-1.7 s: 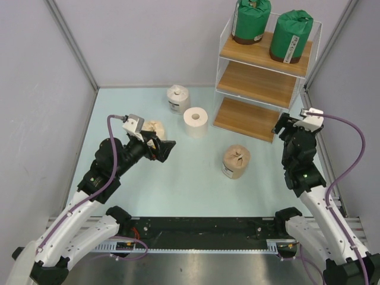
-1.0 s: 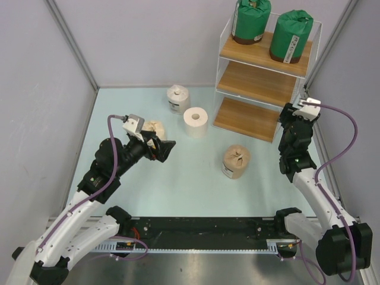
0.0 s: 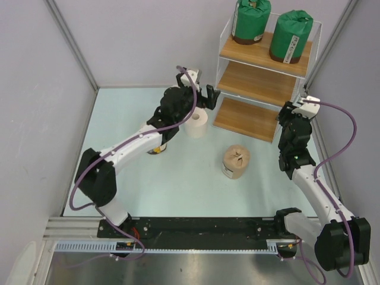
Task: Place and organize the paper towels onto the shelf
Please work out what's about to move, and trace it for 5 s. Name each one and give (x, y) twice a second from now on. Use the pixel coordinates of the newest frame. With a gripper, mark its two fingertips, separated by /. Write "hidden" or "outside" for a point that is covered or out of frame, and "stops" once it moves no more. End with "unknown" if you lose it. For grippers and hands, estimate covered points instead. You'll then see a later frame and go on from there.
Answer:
white wire shelf with wooden boards: (264, 78) (264, 78) (264, 78) (264, 79) (266, 81) (267, 89) (266, 98) (265, 102) stops
green wrapped paper roll: (251, 20) (251, 20) (251, 20) (252, 21) (253, 23) (254, 30) (251, 39) (249, 43) stops
green wrapped paper roll: (291, 36) (291, 36) (291, 36) (291, 36) (293, 40) (295, 49) (294, 58) (294, 63) stops
robot's left gripper: (200, 83)/(219, 91) (209, 79)/(228, 86) (208, 76)/(226, 82) (214, 71)/(224, 75) (217, 81)/(219, 82) (217, 92)/(218, 93) (214, 105)/(214, 106) (197, 101)/(215, 108) (182, 101)/(203, 110) (176, 28)/(202, 38) (200, 14)/(220, 20)
robot's right gripper: (287, 105)/(301, 109) (291, 105)/(303, 110) (290, 104)/(300, 108) (294, 100)/(295, 100) (294, 102)/(295, 102) (296, 113)/(297, 114) (296, 123)/(297, 123) (293, 123)/(311, 131) (283, 126)/(304, 129) (290, 108)/(311, 108) (301, 84)/(324, 87)

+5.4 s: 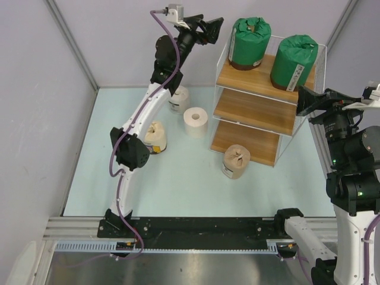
green wrapped paper roll: (249, 43) (249, 43) (249, 43) (249, 43) (249, 43) (249, 43) (252, 45) (255, 48) (257, 50) stops
robot's left gripper: (202, 15)/(220, 17) (209, 12)/(227, 16) (207, 11)/(224, 15) (210, 20)/(227, 23) (225, 24)/(241, 29) (231, 28)/(245, 34) (237, 30)/(242, 32) (241, 32)/(242, 32) (244, 34)/(244, 34) (240, 35)/(247, 40) (234, 32)/(248, 41)
robot's right gripper: (300, 84)/(325, 87) (298, 87)/(322, 90) (299, 88)/(323, 91) (298, 91)/(323, 94) (298, 94)/(323, 97) (297, 96)/(321, 99) (298, 97)/(323, 100) (298, 97)/(324, 101) (299, 97)/(325, 102) (299, 97)/(325, 102) (301, 99)/(328, 104)

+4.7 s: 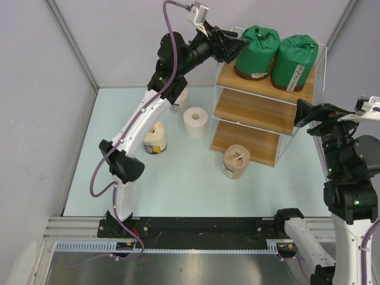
unwrapped white paper roll: (195, 122) (195, 122) (195, 122) (195, 122) (195, 122) (195, 122) (195, 122) (195, 122) (194, 124) (195, 144) (204, 165)
robot's left gripper: (237, 34)/(249, 41) (229, 31)/(243, 40) (170, 61)/(187, 69) (164, 105)/(183, 105) (175, 95)/(193, 93) (176, 109)/(193, 109) (179, 115)/(194, 114) (183, 116)/(194, 116) (187, 117)/(195, 117) (176, 138)/(184, 139) (196, 158)/(204, 160)
robot's right gripper: (299, 98)/(325, 102) (303, 100)/(329, 104) (304, 107)/(331, 111) (301, 118)/(327, 122) (301, 123)/(327, 127) (299, 124)/(325, 128) (299, 125)/(324, 130) (299, 126)/(325, 130) (300, 128)/(325, 132) (300, 129)/(326, 134) (300, 131)/(326, 135)

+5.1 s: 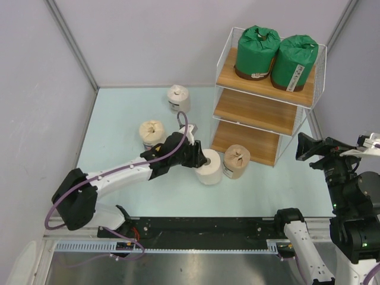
unwrapped white paper roll: (208, 167) (204, 161) (218, 158) (230, 157) (237, 146) (238, 140) stops
brown wrapped paper roll: (236, 162) (236, 162) (243, 163) (255, 167) (259, 169) stops
robot's left gripper: (198, 158)/(206, 160) (192, 155)/(202, 156) (206, 151)/(215, 152) (222, 157)/(231, 159) (227, 132)/(237, 133) (225, 135)/(234, 135) (223, 132)/(234, 133) (221, 132)/(241, 133) (220, 131)/(240, 133) (203, 144)/(223, 148) (194, 149)/(214, 153)
robot's right gripper: (300, 131)/(326, 135) (301, 132)/(326, 136) (300, 132)/(326, 136) (300, 133)/(326, 137) (299, 135)/(325, 139) (299, 136)/(324, 139) (298, 136)/(324, 140) (298, 136)/(324, 140) (301, 138)/(326, 142) (285, 146)/(308, 150) (274, 160)/(295, 163)

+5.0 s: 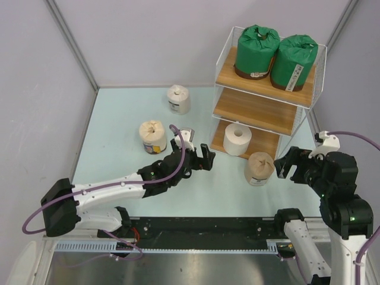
brown wrapped paper roll: (259, 169) (259, 169) (259, 169) (259, 169) (259, 169) (259, 169) (259, 168) (259, 167) hidden (263, 149) (262, 147)
robot's left gripper: (194, 149)/(214, 153) (194, 151)/(214, 154) (188, 153)/(208, 156) (177, 153)/(196, 154) (168, 153)/(187, 152) (161, 150)/(179, 149) (158, 151)/(176, 148) (158, 152)/(175, 150) stops
robot's right gripper: (275, 160)/(296, 163) (261, 156)/(282, 158) (228, 169)/(252, 164) (246, 167)/(268, 168) (244, 161)/(265, 162) (241, 164)/(260, 165) (247, 164)/(252, 164) (252, 160)/(256, 160) (257, 151)/(260, 152) (254, 145)/(258, 146) (252, 145)/(257, 146)

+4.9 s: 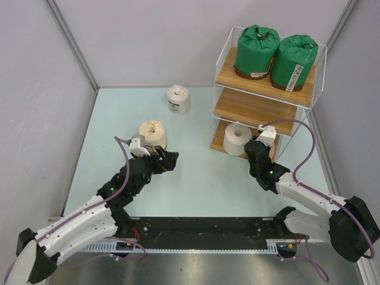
cream wrapped roll with colourful label: (153, 137) (153, 137) (153, 137) (153, 137) (153, 137) (153, 137) (153, 137) (153, 137) (154, 137) (174, 145) (208, 155)
robot's left gripper: (160, 155)/(176, 152) (159, 155)/(176, 153) (156, 157)/(173, 153) (138, 152)/(153, 140) (137, 138)/(152, 126) (138, 139)/(153, 127) (139, 139)/(152, 127) (140, 141)/(152, 131) (144, 137)/(150, 132) (164, 145)/(171, 142) (206, 140)/(213, 141)
robot's right gripper: (253, 146)/(256, 146) (245, 140)/(263, 144) (247, 138)/(266, 141) (220, 165)/(240, 161) (236, 164)/(254, 163) (246, 164)/(262, 165) (247, 165)/(262, 166) (246, 166)/(262, 166) (247, 166)/(262, 167) (257, 159)/(273, 160) (274, 145)/(291, 146)

